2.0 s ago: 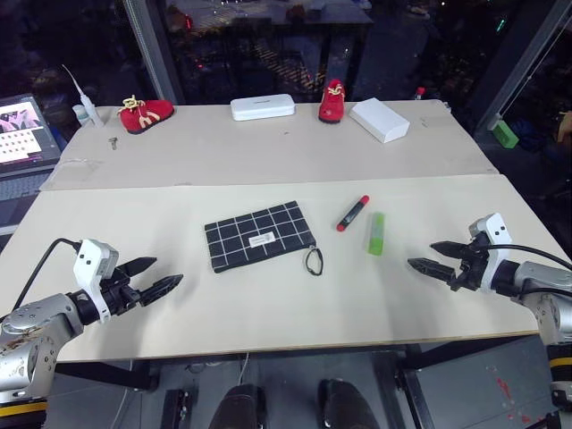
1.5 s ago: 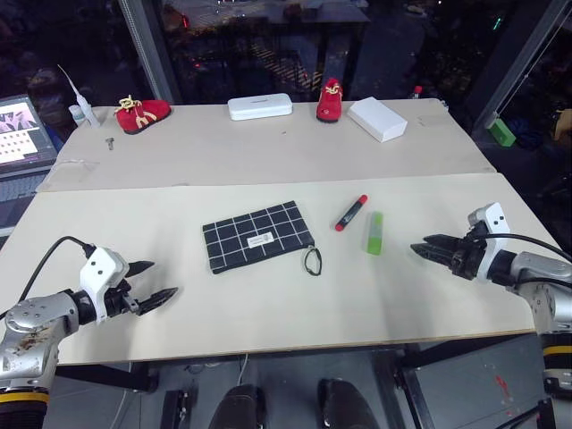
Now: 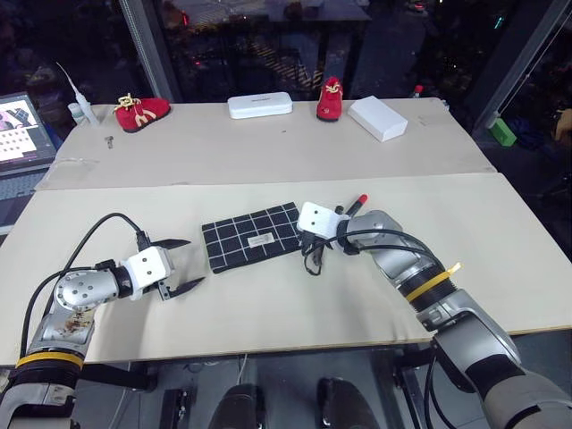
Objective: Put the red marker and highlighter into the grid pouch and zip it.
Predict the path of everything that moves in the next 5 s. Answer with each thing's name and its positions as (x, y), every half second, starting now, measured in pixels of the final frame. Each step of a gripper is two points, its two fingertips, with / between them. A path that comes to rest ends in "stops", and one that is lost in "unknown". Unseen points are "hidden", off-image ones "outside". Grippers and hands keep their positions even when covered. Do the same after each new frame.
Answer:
black grid pouch: (257, 236) (256, 236) (257, 235) (257, 233) (252, 228) (243, 213) (243, 209) (245, 209) (245, 210) (242, 214) (258, 213)
left gripper: (191, 241)/(206, 277) (215, 226)/(225, 267) (229, 233)/(238, 264) (245, 245)/(248, 254) (241, 246)/(243, 248) (231, 232)/(233, 235) (231, 228)/(232, 231) (234, 228)/(236, 231) (234, 229)/(236, 231) (238, 231)/(240, 233) (248, 226)/(250, 229)
right gripper: (299, 235)/(297, 240) (299, 237)/(297, 241) (300, 236)/(297, 241) (302, 235)/(298, 242) (303, 205)/(293, 221) (322, 210)/(306, 224) (311, 207)/(293, 219) (296, 201)/(277, 212) (283, 209)/(280, 213) (259, 234)/(256, 237) (235, 255)/(232, 257)

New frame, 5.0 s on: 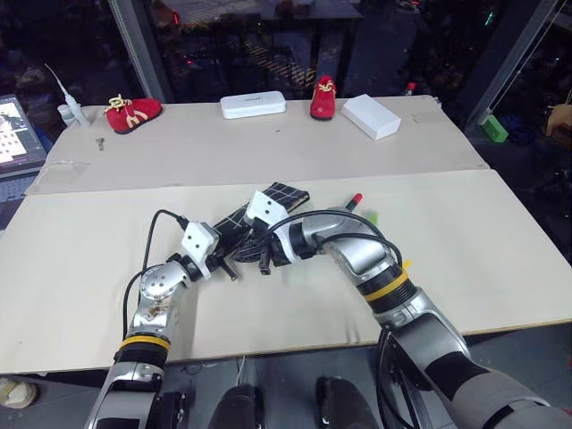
black grid pouch: (258, 213) (261, 212) (263, 212) (265, 213) (267, 215) (267, 215) (269, 216) (275, 214) (276, 218) (277, 225) (278, 224)
green highlighter: (375, 233) (375, 233) (375, 233) (374, 233) (373, 233) (381, 231) (351, 207) (328, 212) (332, 209) (299, 229) hidden
left gripper: (248, 226)/(250, 229) (251, 223)/(253, 225) (252, 224)/(254, 227) (254, 228)/(256, 230) (256, 232)/(258, 234) (256, 230)/(258, 233) (257, 230)/(259, 233) (264, 231)/(265, 233) (266, 237)/(268, 240) stops
right gripper: (235, 255)/(232, 257) (248, 250)/(243, 256) (303, 218)/(290, 236) (352, 220)/(336, 232) (375, 231)/(356, 237) (384, 233)/(373, 236) (360, 204)/(355, 216) (340, 208)/(335, 223) (343, 206)/(338, 220) (300, 223)/(298, 235) (287, 220)/(282, 234)

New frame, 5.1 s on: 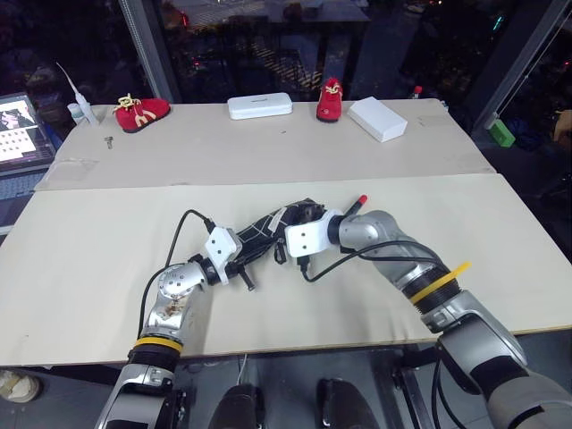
black grid pouch: (278, 223) (270, 214) (269, 214) (268, 213) (266, 213) (267, 212) (271, 214) (274, 217) (277, 219) stops
red and black marker: (351, 213) (351, 213) (348, 212) (344, 211) (341, 208) (356, 198) (334, 211) hidden hidden hidden hidden
left gripper: (271, 237)/(273, 240) (260, 224)/(262, 227) (259, 225)/(261, 228) (258, 226)/(260, 228) (257, 227)/(259, 230) (257, 225)/(259, 228) (260, 226)/(262, 229) (262, 228)/(264, 231) (265, 231)/(266, 233) stops
right gripper: (284, 220)/(279, 234) (342, 196)/(331, 221) (351, 195)/(334, 208) (346, 204)/(329, 212) (342, 210)/(331, 213) (361, 202)/(355, 207) (344, 207)/(342, 215) (311, 214)/(309, 221) (277, 220)/(275, 227) (305, 206)/(299, 227) (319, 222)/(307, 240)

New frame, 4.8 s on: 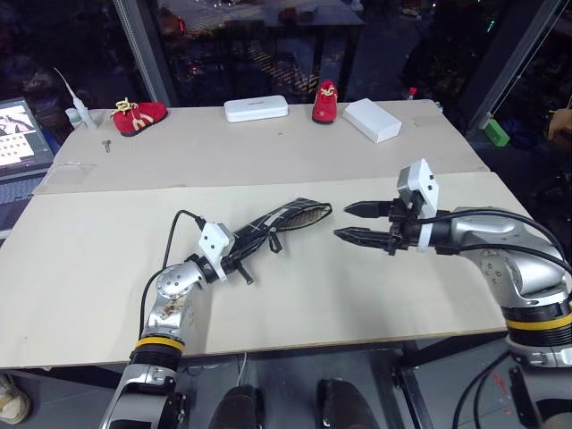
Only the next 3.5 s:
black grid pouch: (280, 221) (281, 219) (281, 219) (290, 222) (293, 222) (305, 228) (329, 249) (328, 255)
left gripper: (266, 231)/(268, 233) (270, 229)/(272, 231) (270, 228)/(272, 231) (274, 231)/(276, 234) (276, 233)/(277, 236) (289, 241)/(290, 244) (309, 248)/(311, 256) (291, 215)/(305, 237)
right gripper: (343, 209)/(333, 231) (283, 240)/(268, 254) (281, 243)/(277, 247) (346, 225)/(343, 229) (363, 225)/(353, 232) (396, 210)/(382, 220) (416, 239)/(401, 253) (424, 235)/(408, 248)

